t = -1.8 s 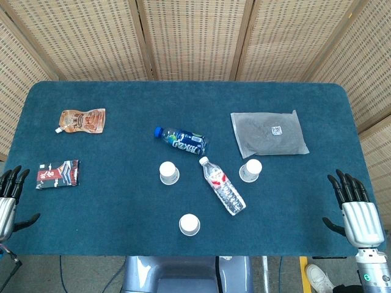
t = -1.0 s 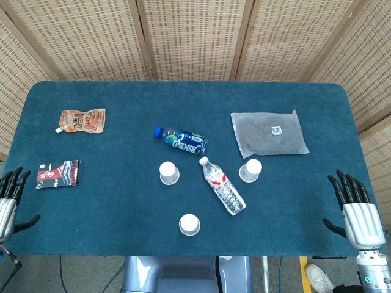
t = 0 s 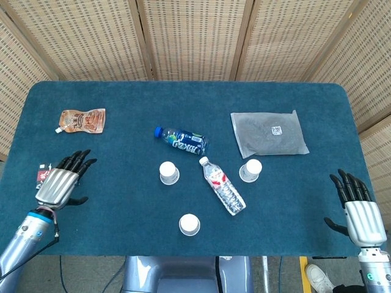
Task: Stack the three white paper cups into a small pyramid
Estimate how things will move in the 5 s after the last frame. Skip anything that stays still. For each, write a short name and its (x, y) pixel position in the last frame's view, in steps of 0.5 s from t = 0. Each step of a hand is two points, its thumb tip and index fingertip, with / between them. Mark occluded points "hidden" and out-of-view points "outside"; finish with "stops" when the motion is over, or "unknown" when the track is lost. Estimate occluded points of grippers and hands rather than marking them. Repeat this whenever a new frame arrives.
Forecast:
white paper cup: (169, 173) (169, 173) (169, 173) (169, 173) (167, 175) (162, 189) (159, 204) (164, 219) (168, 224) stops
left robot hand: (87, 198)/(97, 160) (126, 188)/(139, 153) (152, 182)/(166, 150) (167, 184)/(179, 157) (163, 183)/(172, 162) (156, 197)/(168, 176) (152, 211)/(166, 191) (157, 226)/(173, 206) (161, 230)/(177, 210) (163, 231)/(180, 212) (163, 232)/(182, 210)
right robot hand: (324, 218)/(331, 175) (325, 216)/(331, 173) (330, 215)/(337, 172) (334, 215)/(343, 172) stops

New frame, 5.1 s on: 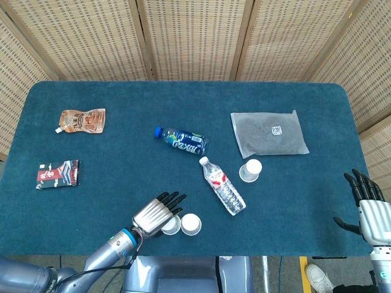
white paper cup: (250, 170) (250, 170) (250, 170) (250, 170) (250, 170) (250, 170) (250, 170) (250, 170) (250, 170) (248, 170) (237, 168)
left robot hand: (162, 233)/(183, 209) (154, 220)/(174, 194) (116, 207)/(128, 174) (69, 224)/(74, 186) (57, 228)/(61, 190) (55, 226)/(57, 187) (55, 224)/(57, 186) (57, 224)/(59, 186) stops
right robot hand: (334, 217)/(344, 174) (333, 218)/(342, 174) (330, 220)/(338, 176) (323, 220)/(329, 176) (292, 200)/(288, 162) (264, 184)/(257, 149) (250, 176)/(242, 145) (254, 178)/(246, 149) (257, 179)/(250, 156) (254, 178)/(248, 156) (244, 175)/(238, 154)

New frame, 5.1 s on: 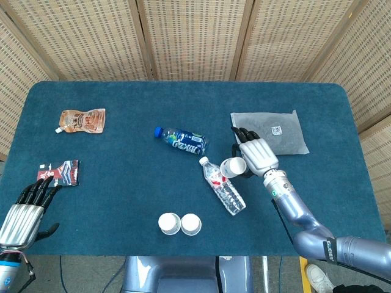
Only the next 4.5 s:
white paper cup: (233, 167) (206, 189) (191, 208) (184, 215) (183, 219) (184, 221) stops
right robot hand: (241, 175)/(234, 153) (218, 195)/(203, 173) (203, 214)/(188, 192) (196, 221)/(180, 199) (195, 224)/(178, 203) (195, 226)/(179, 205) (194, 230)/(178, 208) (192, 227)/(174, 205) (200, 223)/(181, 197) (223, 215)/(204, 181)

